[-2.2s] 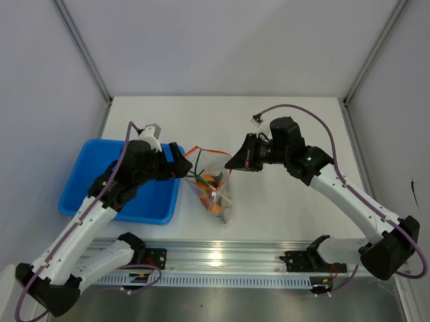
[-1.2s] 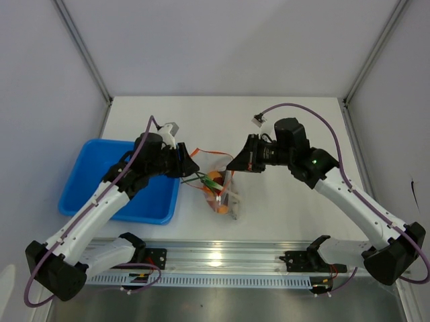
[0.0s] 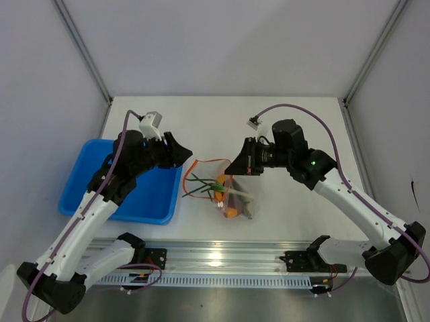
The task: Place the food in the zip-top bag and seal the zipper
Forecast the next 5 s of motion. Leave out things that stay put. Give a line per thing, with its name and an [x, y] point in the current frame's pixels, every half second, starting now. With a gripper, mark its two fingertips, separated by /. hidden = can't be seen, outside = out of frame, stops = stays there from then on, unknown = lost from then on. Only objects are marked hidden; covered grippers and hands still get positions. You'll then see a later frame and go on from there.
clear zip-top bag with orange zipper: [222, 188] [222, 188] [220, 185] [218, 169] [230, 184] [225, 172] [227, 169] [236, 180] stops
green onion: [216, 188] [216, 187] [215, 186] [222, 182] [224, 191] [227, 184] [231, 180] [239, 188] [241, 193] stops
orange and dark red food slice: [225, 196] [225, 196] [222, 195] [215, 184] [232, 194] [222, 185] [223, 182] [235, 188] [236, 194] stops
grey toy fish: [244, 203] [243, 203] [235, 196] hidden [250, 194] [225, 169] [226, 165] [237, 173] [231, 177] [227, 177] [227, 178]
robot's left gripper: [181, 151]/[191, 152] [186, 161]/[194, 161] [196, 167]/[196, 167] [214, 154]/[214, 154] [212, 176]/[212, 176] [207, 154]/[207, 154] [209, 158]/[209, 158] [213, 176]/[213, 176] [215, 168]/[215, 168] stops
robot's right gripper: [225, 172]/[225, 172] [225, 172]/[225, 172] [224, 172]/[224, 172] [231, 164]/[231, 164] [235, 173]/[235, 173] [243, 159]/[243, 159] [249, 155]/[249, 155] [250, 171]/[251, 171] [241, 167]/[250, 163] [227, 184]/[231, 182] [232, 196]/[239, 192]

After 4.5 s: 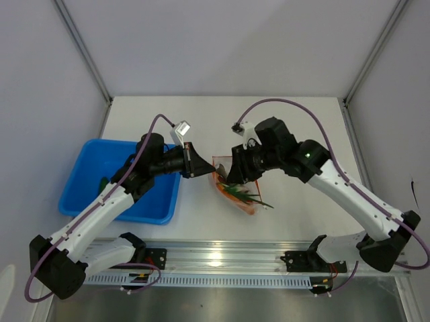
clear zip-top bag with orange zipper: [236, 182] [236, 183] [236, 184] [233, 183] [233, 181] [234, 186] [228, 206] [222, 219] [224, 217] stops
green onion: [241, 194] [242, 194] [243, 195] [235, 188] hidden [224, 188] [217, 203] [210, 216] [212, 215] [212, 214] [211, 209]
orange and dark red food slice: [235, 196] [236, 196] [235, 196] [236, 193] [237, 190] [236, 193] [233, 203] [232, 209] stops
grey toy fish: [227, 177] [227, 178] [227, 178] hidden hidden hidden [232, 191] stops
robot's left gripper: [215, 169]/[215, 169] [215, 169]/[215, 169] [215, 169]/[215, 169] [217, 170]/[217, 170] [220, 171]/[220, 171] [221, 170]/[221, 170] [219, 171]/[219, 171] [213, 172]/[213, 172] [178, 155]/[180, 154] [177, 162]/[179, 161] [176, 163]/[178, 162]
robot's right gripper: [227, 180]/[232, 178] [231, 195]/[238, 191] [235, 199]/[240, 196] [234, 191]/[234, 191] [220, 183]/[224, 182] [216, 177]/[231, 170] [230, 176]/[246, 168] [231, 223]/[241, 210] [221, 245]/[230, 228] [222, 251]/[228, 234] [223, 240]/[228, 230]

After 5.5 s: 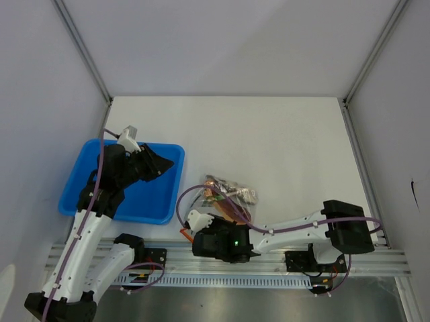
clear zip-top bag with orange zipper: [222, 211] [213, 196] [223, 178] [251, 161] [257, 157] [253, 159] [249, 161] [245, 165] [242, 169] [231, 175] [223, 181]
green cucumber: hidden [104, 195] [104, 195] [104, 195] [107, 195] [110, 195] [114, 193] [124, 176] [134, 159] [174, 159] [200, 157]
green onion: [210, 203] [205, 191] [216, 179] [245, 159] [253, 154] [249, 157] [245, 160] [240, 163] [235, 165] [223, 170] [215, 176]
orange and dark red food slice: [228, 205] [220, 201] [229, 190] [258, 172] [264, 167] [257, 169] [251, 171] [247, 175] [243, 179] [231, 185] [224, 191]
grey toy fish: [234, 190] hidden hidden hidden hidden hidden hidden hidden [262, 177] [251, 186] [243, 193]
robot's left gripper: [169, 164]/[172, 162] [147, 164]/[163, 152] [114, 179]/[129, 160] [99, 184]/[113, 165] [95, 190]/[108, 172] [95, 197]/[109, 182] [105, 190]/[115, 183] [113, 180]/[121, 175] [126, 149]/[134, 144] [184, 153]/[190, 150] [193, 137]/[198, 133]
robot's right gripper: [221, 216]/[221, 216] [218, 180]/[218, 180] [235, 162]/[235, 162] [265, 142]/[265, 142] [261, 144]/[261, 144] [258, 144]/[258, 144] [261, 146]/[261, 146] [261, 146]/[261, 146] [250, 156]/[250, 156] [236, 165]/[236, 165] [227, 171]/[227, 171]

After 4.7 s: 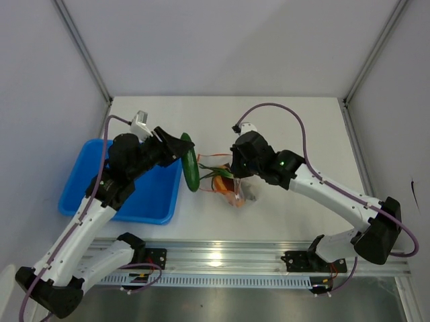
clear zip-top bag with orange zipper: [228, 178] [220, 182] [216, 175] [217, 174] [222, 174] [231, 175] [230, 178] [234, 169] [238, 163] [235, 160] [234, 172]
green cucumber: [189, 162] [206, 154] [210, 159] [208, 164] [209, 170] [213, 169] [209, 175] [233, 167] [237, 159] [232, 153] [233, 170]
green onion: [220, 172] [213, 178] [208, 175] [212, 174] [218, 174] [224, 175] [222, 176] [225, 177] [225, 167] [218, 155] hidden
orange and dark red food slice: [228, 188] [221, 192] [218, 189] [221, 188] [227, 188] [234, 188] [233, 190] [235, 187] [242, 179] [239, 175] [238, 188]
grey toy fish: [247, 189] [241, 194] [233, 194] [234, 188] [240, 184] [251, 190] [250, 192] hidden hidden hidden hidden
robot's left gripper: [187, 148]/[193, 144] [201, 140]/[207, 136] [206, 147]/[212, 144] [207, 159]/[222, 158] [173, 141]/[192, 143] [186, 169]/[205, 170] [202, 175]/[202, 175] [219, 166]/[219, 166] [218, 180]/[218, 180] [218, 159]/[218, 159] [210, 155]/[210, 155]
robot's right gripper: [232, 168]/[232, 168] [226, 170]/[226, 170] [224, 160]/[224, 160] [227, 159]/[227, 159] [231, 161]/[231, 161] [234, 160]/[234, 160] [234, 160]/[234, 160] [243, 152]/[243, 152] [250, 156]/[250, 156] [244, 152]/[244, 152] [242, 145]/[242, 145]

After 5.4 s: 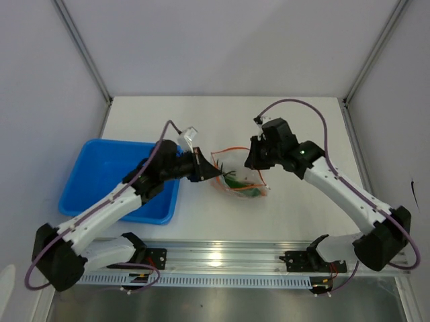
clear zip-top bag with orange zipper: [239, 172] [237, 163] [242, 173] [234, 173] [228, 172] stops
green cucumber: [241, 187] [237, 168] [243, 180] [239, 180] [236, 180] stops
green onion: [230, 177] [226, 155] [228, 173] [222, 170] [218, 168] [216, 168] [215, 168] [214, 168] [211, 169] stops
orange and dark red food slice: [242, 189] [231, 179] [246, 188] [233, 187] [225, 187] [225, 187] [224, 188] [223, 188] [223, 189] [224, 189] [227, 188]
grey toy fish: hidden [234, 187] hidden hidden [227, 196] [228, 197] [228, 198] [228, 198] [228, 198] [229, 198] [235, 196]
robot's left gripper: [220, 171]/[220, 171] [219, 156]/[219, 156] [222, 177]/[222, 177] [220, 166]/[220, 166] [217, 161]/[217, 161] [215, 160]/[215, 160] [215, 160]/[215, 160] [213, 160]/[213, 160] [212, 161]/[212, 161] [209, 162]/[209, 162] [187, 155]/[201, 151]
robot's right gripper: [245, 164]/[245, 164] [250, 146]/[250, 146] [247, 162]/[248, 162] [242, 155]/[257, 154] [258, 157]/[274, 155] [253, 180]/[267, 177] [244, 187]/[256, 182] [241, 184]/[250, 177] [245, 183]/[250, 179] [249, 182]/[249, 182] [251, 176]/[251, 176]

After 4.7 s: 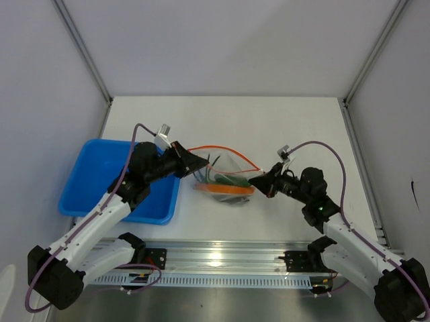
clear zip-top bag with orange zipper: [224, 174] [226, 172] [229, 169] [233, 167] [232, 170] [229, 172] [228, 174] stops
green cucumber: [232, 180] [236, 179] [238, 175] [240, 174] [239, 176] [237, 176] [237, 176] [235, 175] [234, 174] [233, 177] [233, 180]
green onion: [208, 172] [211, 172] [215, 171] [221, 171] [221, 172] [217, 172] stops
orange and dark red food slice: [225, 188] [229, 187] [233, 183] [239, 181] [240, 183] [238, 184] [237, 184] [236, 184] [235, 184] stops
grey toy fish: [231, 197] [237, 196] [244, 193] [251, 193] [253, 193] [250, 193] [249, 193] [247, 193] [244, 195] [243, 197] [241, 200]
robot's left gripper: [206, 162]/[208, 161] [172, 142]/[191, 145] [208, 143]/[218, 155] [219, 141]/[227, 164] [237, 135]/[240, 159] [244, 150]/[243, 163] [249, 159]/[248, 165] [248, 161]/[248, 161] [249, 163]/[249, 163] [248, 162]/[248, 162] [246, 160]/[246, 160]
robot's right gripper: [249, 179]/[249, 179] [250, 177]/[250, 177] [245, 170]/[245, 170] [242, 162]/[242, 162] [239, 172]/[239, 172] [239, 173]/[239, 173] [239, 173]/[239, 173] [240, 173]/[240, 173] [240, 172]/[242, 169] [239, 171]/[240, 170] [237, 170]/[237, 170]

